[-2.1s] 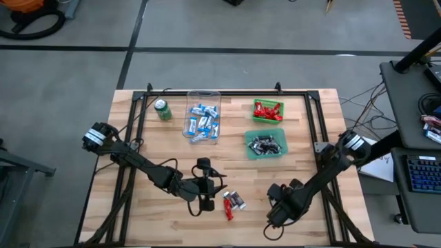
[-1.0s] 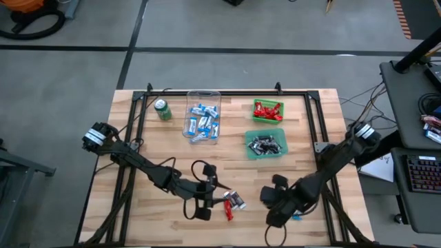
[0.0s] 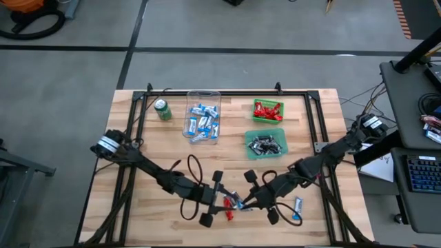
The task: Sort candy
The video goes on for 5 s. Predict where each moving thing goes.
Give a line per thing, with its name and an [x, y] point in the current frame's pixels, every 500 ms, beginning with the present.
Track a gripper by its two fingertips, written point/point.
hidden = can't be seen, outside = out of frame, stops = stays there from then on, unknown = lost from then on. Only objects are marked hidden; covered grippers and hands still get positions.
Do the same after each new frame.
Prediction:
blue wrapped candy bar: [243, 207] [240, 205] [239, 197] hidden [209, 122] [204, 118] [198, 117] stops
robot's left gripper: [239, 201]/[236, 210] [240, 198]/[239, 204] [239, 199]/[239, 199] [223, 163]/[223, 163] [206, 115]/[206, 115] [202, 112]/[204, 115] [210, 138]/[212, 142] [216, 175]/[217, 180] [217, 183]/[218, 187] stops
robot's right gripper: [241, 207]/[241, 207] [241, 206]/[241, 205] [242, 206]/[240, 201] [248, 178]/[248, 168] [247, 178]/[248, 168] [251, 176]/[252, 167] [249, 185]/[250, 177] [240, 200]/[240, 193] [243, 198]/[244, 193] stops

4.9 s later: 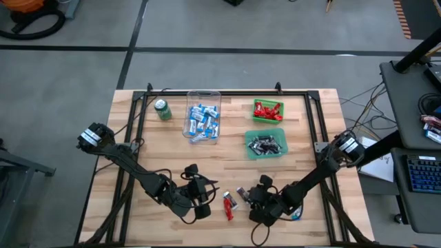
brown and silver candy bar: [244, 195] [243, 198] [242, 201] [240, 205] [234, 214] [231, 218] [232, 209] [229, 196] [228, 195] [227, 187] hidden
robot's left gripper: [218, 183]/[219, 188] [218, 183]/[219, 188] [218, 184]/[219, 189] [220, 195]/[220, 201] [230, 212]/[227, 224] [231, 219]/[231, 222] [226, 212]/[226, 213] [224, 195]/[224, 195] [226, 195]/[226, 195] [226, 191]/[226, 193] [220, 186]/[222, 193]
robot's right gripper: [245, 199]/[247, 193] [244, 198]/[246, 192] [245, 195]/[245, 195] [241, 213]/[241, 213] [236, 226]/[236, 226] [234, 223]/[234, 223] [232, 210]/[231, 204] [232, 197]/[232, 188] [230, 195]/[229, 190] [227, 190]/[227, 190] [258, 143]/[258, 143]

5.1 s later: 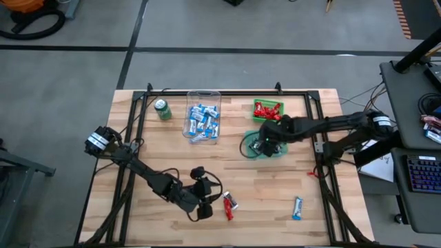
red wrapped candy bar: [228, 209] [228, 209] [228, 209] [228, 209] [228, 210] [225, 204] [225, 196] [226, 192] [226, 192] [246, 136] [263, 108]
robot's left gripper: [220, 186]/[222, 193] [220, 189]/[221, 197] [224, 200]/[223, 209] [229, 205]/[226, 216] [227, 210]/[226, 212] [223, 207]/[223, 207] [225, 196]/[225, 196] [225, 193]/[225, 193] [225, 192]/[225, 194] [221, 186]/[223, 196] [220, 187]/[223, 196]
robot's right gripper: [268, 137]/[268, 137] [267, 138]/[271, 134] [259, 162]/[261, 157] [259, 174]/[260, 167] [258, 174]/[259, 167] [247, 182]/[246, 176] [235, 194]/[232, 186] [227, 198]/[225, 189] [226, 194]/[225, 193] [240, 141]/[240, 140] [266, 103]/[267, 102]

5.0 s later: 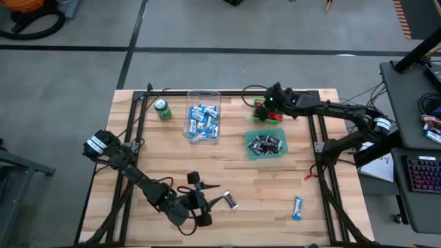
brown and silver candy bar: [230, 200] [230, 200] [230, 200] [230, 200] [230, 200] [231, 200] [234, 199] [237, 195] [242, 187] [246, 179] [249, 174]
robot's left gripper: [220, 187]/[223, 196] [221, 189]/[223, 198] [221, 205]/[220, 214] [224, 204]/[222, 213] [229, 202]/[228, 211] [229, 196]/[227, 203] [229, 199]/[229, 199] [235, 198]/[235, 198] [236, 197]/[236, 197] [236, 195]/[236, 198] [228, 183]/[229, 188]
robot's right gripper: [266, 103]/[267, 102] [262, 104]/[267, 101] [253, 125]/[257, 120] [254, 165]/[255, 158] [258, 183]/[258, 175] [257, 189]/[256, 181] [249, 203]/[248, 195] [243, 203]/[242, 195] [240, 202]/[239, 195] [241, 198]/[241, 198] [255, 152]/[255, 152]

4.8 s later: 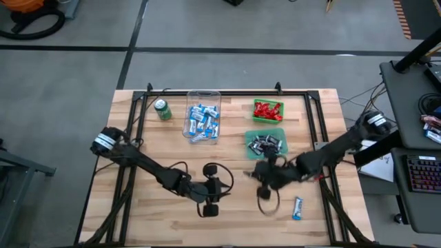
brown and silver candy bar: [249, 174] hidden hidden [264, 146] stops
blue wrapped candy bar: [297, 208] [297, 208] [297, 208] [297, 208] [297, 208] [297, 208] hidden hidden hidden hidden [275, 198]
robot's left gripper: [230, 189]/[230, 194] [228, 182]/[228, 188] [227, 182]/[228, 187] [227, 182]/[227, 187] [226, 182]/[227, 187] [226, 182]/[227, 187] [212, 179]/[213, 184] [208, 183]/[209, 188] [211, 185]/[212, 191] [221, 197]/[221, 203] [221, 197]/[221, 202]
robot's right gripper: [249, 177]/[249, 177] [260, 138]/[260, 138] [261, 136]/[262, 136] [265, 135]/[269, 132] [263, 149]/[266, 145] [277, 193]/[280, 189] [298, 209]/[303, 205] [297, 209]/[302, 205] [282, 201]/[284, 199] [274, 193]/[274, 193] [279, 193]/[279, 193]

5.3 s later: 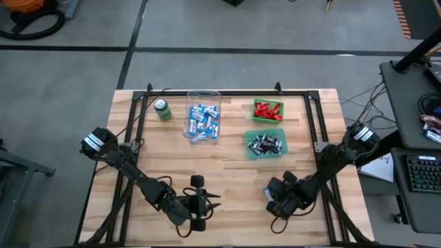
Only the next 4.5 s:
blue wrapped candy bar: [270, 198] hidden [266, 200] [266, 200] [265, 199] [263, 195] [261, 193] [260, 190] [258, 188] [255, 183]
robot's left gripper: [220, 197]/[221, 203] [221, 198]/[221, 204] [225, 199]/[225, 205] [227, 198]/[227, 203] [228, 197]/[228, 201] [228, 197]/[228, 201] [228, 197]/[229, 201] [228, 196]/[229, 200] [220, 195]/[220, 199] [200, 175]/[200, 179]
robot's right gripper: [273, 193]/[273, 193] [247, 190]/[247, 189] [263, 201]/[264, 201] [267, 205]/[268, 200] [264, 202]/[266, 197] [261, 199]/[263, 193] [263, 201]/[264, 193] [261, 198]/[264, 191] [260, 191]/[261, 189] [246, 175]/[247, 174]

